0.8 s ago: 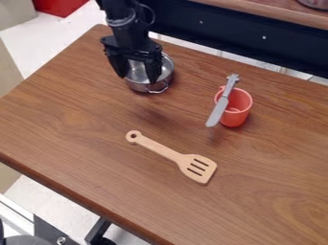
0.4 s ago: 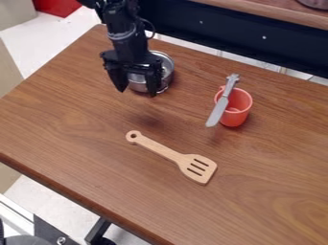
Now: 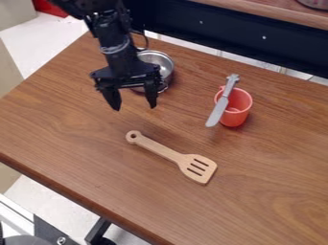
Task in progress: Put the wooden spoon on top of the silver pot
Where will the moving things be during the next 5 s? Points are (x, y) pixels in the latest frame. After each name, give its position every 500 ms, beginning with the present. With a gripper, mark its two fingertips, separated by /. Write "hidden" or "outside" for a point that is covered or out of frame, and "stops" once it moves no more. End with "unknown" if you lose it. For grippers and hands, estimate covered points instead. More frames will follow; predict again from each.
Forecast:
wooden slotted spatula: (174, 157) (174, 157) (174, 157) (174, 157) (174, 157) (176, 154) (154, 158) (124, 114) (119, 91) (123, 73) (139, 61)
black robot gripper: (117, 110)/(153, 107) (128, 137)/(158, 118) (139, 157)/(161, 129) (146, 160)/(165, 135) (152, 158)/(165, 141) (155, 153)/(163, 143) (133, 153)/(141, 144) (104, 108)/(114, 100) (98, 87)/(107, 79) (103, 70)/(110, 63) (120, 60)/(127, 54)

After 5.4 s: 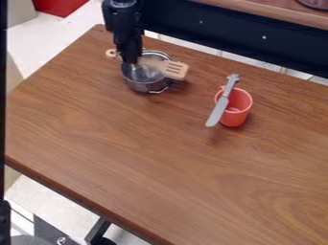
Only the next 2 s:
wooden slotted spatula: (150, 63) (151, 65) (151, 68) stops
black robot gripper: (131, 63)/(137, 56) (133, 68)/(139, 60) (130, 75)/(141, 62) (126, 75)/(142, 59) (120, 64)/(141, 44)

